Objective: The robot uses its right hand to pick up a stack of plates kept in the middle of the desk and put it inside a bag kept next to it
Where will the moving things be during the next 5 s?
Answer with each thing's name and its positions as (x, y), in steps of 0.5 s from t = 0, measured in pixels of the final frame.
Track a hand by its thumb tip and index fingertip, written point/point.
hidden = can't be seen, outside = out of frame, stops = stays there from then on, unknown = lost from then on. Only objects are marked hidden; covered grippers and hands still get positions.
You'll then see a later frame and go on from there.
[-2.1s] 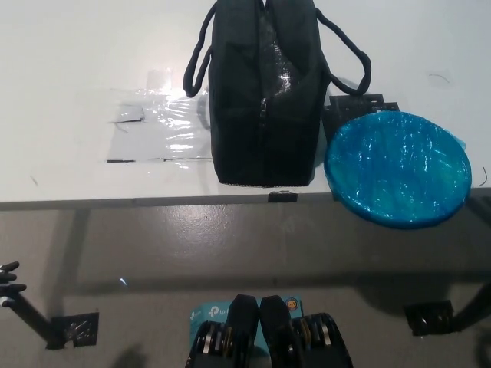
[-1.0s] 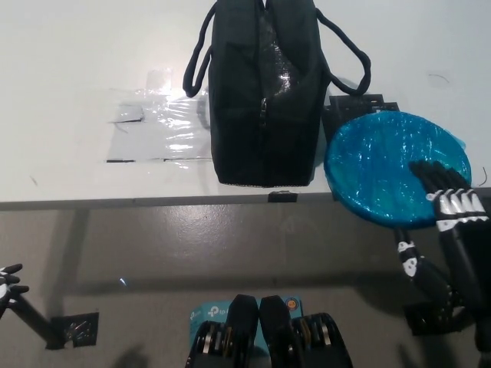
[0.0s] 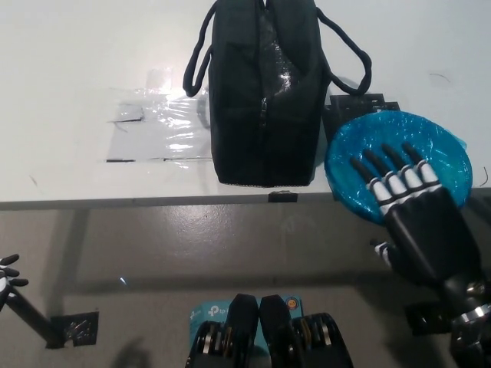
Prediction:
blue plastic-wrapped stack of plates: (397, 169) (397, 169) (397, 169) (398, 169) (400, 165) (401, 151) (403, 135) (421, 124) (454, 120) (472, 80) (450, 10)
left robot hand: (28, 282)/(18, 257) (29, 281)/(21, 258) (29, 281)/(23, 259) (30, 282)/(24, 259) (30, 283)/(24, 261) (32, 286)/(26, 263) (36, 288)/(31, 266) (40, 289)/(33, 266) (43, 290)/(36, 266) (42, 289)/(36, 265) (36, 285)/(30, 262)
right robot hand: (371, 242)/(352, 160) (373, 251)/(360, 171) (385, 250)/(374, 176) (389, 251)/(381, 189) (407, 230)/(400, 181) (409, 201)/(402, 161) (403, 179)/(407, 149) (418, 165)/(436, 142) (458, 154)/(475, 139) (483, 149)/(489, 138) outside

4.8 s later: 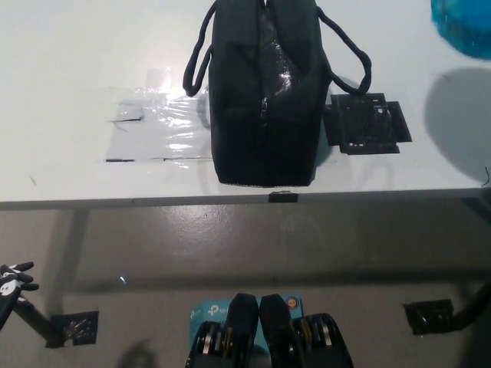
blue plastic-wrapped stack of plates: (476, 11) (410, 8) (333, 4) (295, 3) (303, 13) (291, 27) (285, 38) (279, 46) (274, 47) (270, 50) (266, 51)
left robot hand: (38, 287)/(33, 264) (33, 283)/(26, 261) (31, 283)/(26, 261) (35, 283)/(30, 261) (41, 278)/(39, 259) (47, 277)/(46, 258) (51, 277)/(49, 259) (52, 280)/(51, 262) (54, 287)/(53, 271) (54, 294)/(54, 278) (53, 296)/(53, 281)
right robot hand: outside (430, 0)/(463, 0) (359, 0)/(395, 0) (310, 0)/(343, 0) (304, 7)/(337, 0) (288, 34)/(320, 21) (282, 58)/(310, 28) (271, 70)/(302, 23) (262, 34)/(296, 4) outside (451, 144)/(470, 90)

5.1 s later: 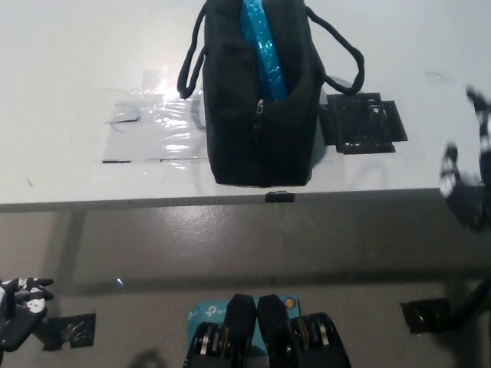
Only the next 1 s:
right robot hand: (451, 144)/(470, 90) (460, 247)/(469, 219) (463, 268)/(462, 253)

